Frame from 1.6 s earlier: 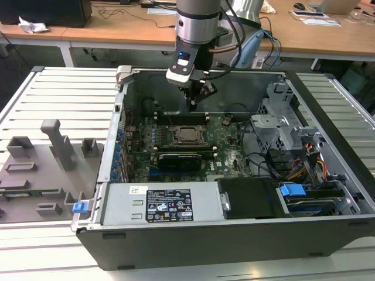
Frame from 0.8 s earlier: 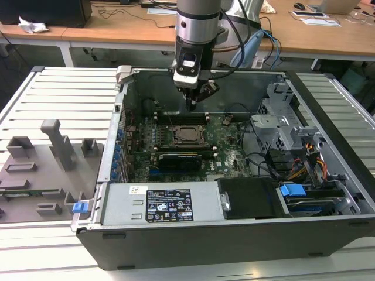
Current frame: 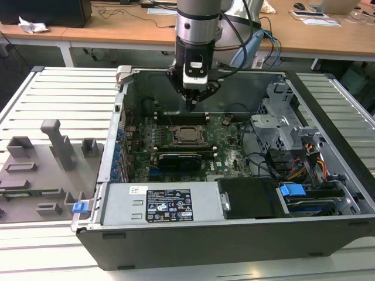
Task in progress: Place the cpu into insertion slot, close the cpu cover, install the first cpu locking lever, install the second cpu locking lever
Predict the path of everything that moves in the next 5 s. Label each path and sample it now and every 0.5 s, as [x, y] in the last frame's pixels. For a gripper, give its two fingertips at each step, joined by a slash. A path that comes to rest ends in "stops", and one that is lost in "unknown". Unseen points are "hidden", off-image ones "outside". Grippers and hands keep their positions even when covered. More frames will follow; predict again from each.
gripper: [190, 111]/[190, 111] [189, 111]/[189, 111] [189, 111]/[189, 111] [189, 111]/[188, 111] [188, 112]/[188, 111] [187, 112]/[187, 112] [180, 112]/[180, 112] [177, 112]/[177, 112] [174, 112]/[173, 112] [171, 113]/[171, 113] [167, 113]/[166, 113]

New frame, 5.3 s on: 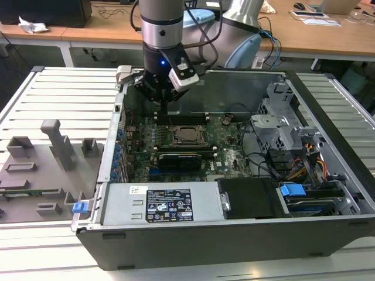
thin metal CPU locking lever: [170, 119] [170, 119] [170, 119] [170, 119] [170, 119] [173, 118] [179, 120] [185, 121] stops
gripper: [164, 114]/[163, 114] [160, 115]/[160, 115] [160, 114]/[160, 114] [160, 112]/[160, 112] [165, 112]/[165, 112] [169, 112]/[169, 112] [172, 113]/[172, 113] [174, 113]/[173, 113] [174, 114]/[174, 114] [175, 112]/[175, 112] [179, 115]/[179, 115]

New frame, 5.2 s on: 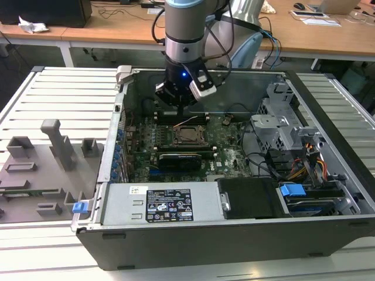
gripper: [180, 116]/[180, 116] [181, 117]/[181, 117] [184, 118]/[183, 118] [186, 118]/[185, 118] [187, 118]/[187, 118] [189, 119]/[189, 119] [191, 120]/[191, 120] [193, 121]/[193, 121] stops

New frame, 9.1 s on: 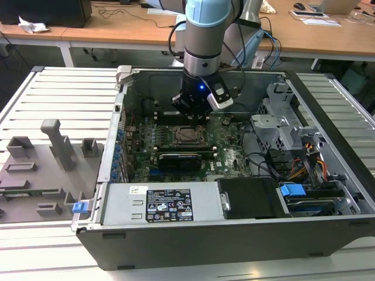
gripper: [194, 125]/[194, 125] [194, 125]/[194, 125] [194, 122]/[194, 122] [195, 120]/[194, 120] [195, 122]/[195, 122] [195, 122]/[195, 122] [195, 119]/[195, 119] [196, 115]/[196, 115] [196, 118]/[196, 118] [197, 121]/[197, 121] [197, 124]/[197, 124]

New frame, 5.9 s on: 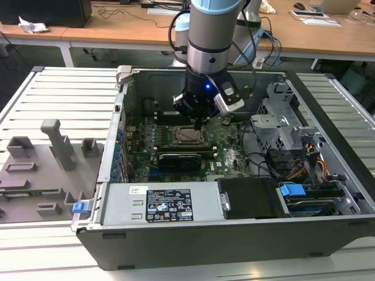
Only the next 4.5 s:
gripper: [197, 128]/[197, 128] [198, 130]/[197, 130] [198, 131]/[197, 131] [196, 132]/[196, 132] [190, 136]/[190, 136] [187, 137]/[187, 137] [183, 138]/[183, 138] [180, 140]/[179, 140] [177, 142]/[177, 142] [177, 142]/[177, 142]

